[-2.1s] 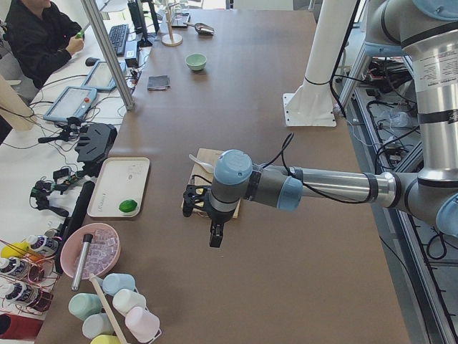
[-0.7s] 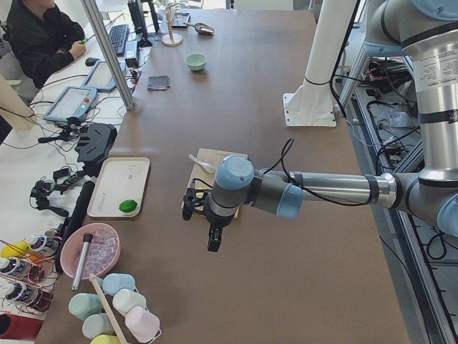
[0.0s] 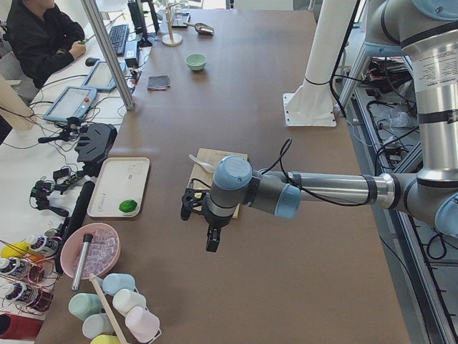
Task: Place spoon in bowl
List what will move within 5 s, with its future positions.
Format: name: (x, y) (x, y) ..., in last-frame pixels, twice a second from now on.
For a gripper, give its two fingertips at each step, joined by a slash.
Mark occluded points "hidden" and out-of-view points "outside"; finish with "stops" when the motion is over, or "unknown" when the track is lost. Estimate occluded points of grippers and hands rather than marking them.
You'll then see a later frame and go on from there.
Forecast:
robot's left gripper: (209, 247)/(212, 221) (207, 243)/(211, 218) (195, 228)/(202, 204) (182, 193)/(195, 174) (186, 175)/(196, 157) (189, 168)/(197, 152) (188, 166)/(197, 149) stops
robot's right gripper: (233, 10)/(232, 4) (233, 10)/(233, 4) (232, 10)/(232, 4) (226, 9)/(224, 4) (222, 13)/(220, 8) (218, 25)/(214, 20) (208, 38)/(207, 33) (199, 50)/(199, 44) (199, 59)/(199, 52) (200, 60)/(200, 58) (197, 59)/(198, 59)

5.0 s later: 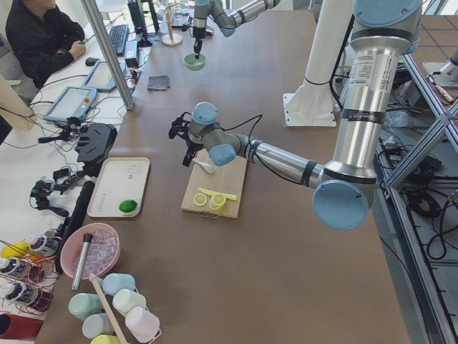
green bowl: (195, 62) (202, 80) (211, 93) (218, 101) stops
white spoon: (203, 165) (203, 165) (203, 165) (203, 165) (203, 165) (203, 165) (203, 165) (203, 165) (203, 165) (204, 152) (206, 131)
robot's left gripper: (187, 164)/(195, 148) (187, 164)/(196, 147) (191, 162)/(200, 147) (201, 159)/(210, 144) (202, 160)/(212, 147) (198, 166)/(209, 154) (199, 171)/(209, 159) (201, 171)/(210, 160) (203, 172)/(210, 163) (206, 165)/(210, 160) (208, 134)/(211, 128)
robot's right gripper: (198, 60)/(198, 59) (206, 77)/(206, 77) (217, 93)/(217, 93) (221, 98)/(221, 97) (216, 91)/(221, 85) (213, 71)/(217, 65) (209, 51)/(211, 46) (208, 34)/(208, 29) (208, 28)/(208, 24) (207, 20)/(208, 16) (214, 6)/(214, 1)

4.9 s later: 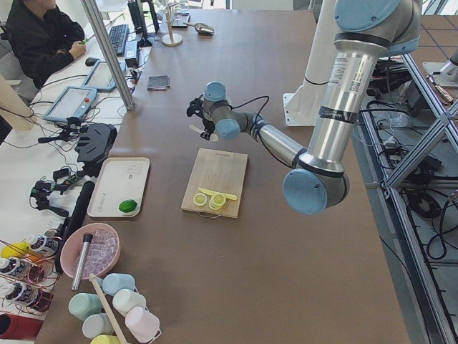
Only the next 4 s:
white spoon: (205, 133) (209, 122) (213, 111) (216, 102) hidden hidden (215, 103) stops
robot's left gripper: (208, 141)/(211, 136) (219, 113)/(222, 107) (223, 104)/(224, 99) (216, 104)/(220, 96) (203, 118)/(210, 106) (187, 154)/(200, 141) (182, 204)/(198, 186) (187, 244)/(201, 221) (194, 249)/(203, 223)
robot's right gripper: (212, 8)/(212, 3) (221, 1)/outside (224, 2)/outside (225, 1)/outside (229, 2)/outside (236, 1)/outside (239, 4)/outside (236, 8)/(236, 3) (236, 9)/(236, 4)

